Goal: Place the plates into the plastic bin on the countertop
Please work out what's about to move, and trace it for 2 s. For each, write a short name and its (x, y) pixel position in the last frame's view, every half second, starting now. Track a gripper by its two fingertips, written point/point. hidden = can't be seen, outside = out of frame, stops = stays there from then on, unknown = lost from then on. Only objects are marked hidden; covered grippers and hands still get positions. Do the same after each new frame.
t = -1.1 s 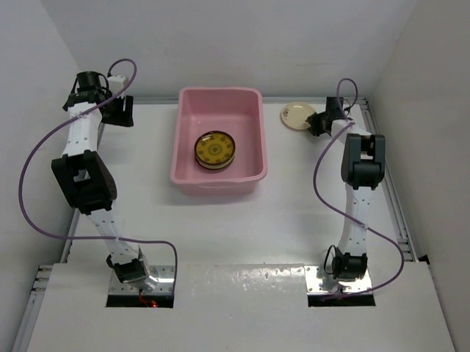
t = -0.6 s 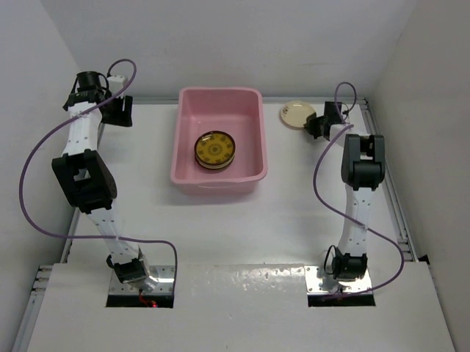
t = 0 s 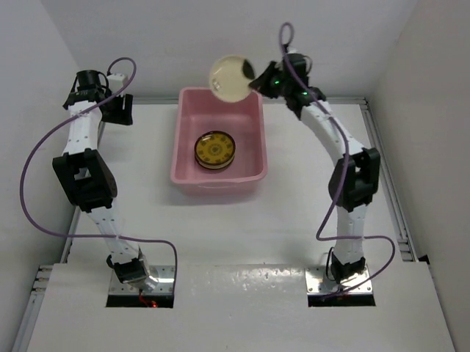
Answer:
cream plate with dark patch: (232, 78) (212, 142) (214, 147) stops
robot's left gripper: (115, 119)/(131, 122) (118, 129)/(134, 131) (117, 127)/(133, 130) (117, 134)/(133, 137) (123, 168)/(140, 171)
robot's right gripper: (254, 84)/(254, 84) (229, 140)/(230, 140) (220, 124)/(238, 123) (320, 113)/(342, 124) (330, 175)/(350, 191)

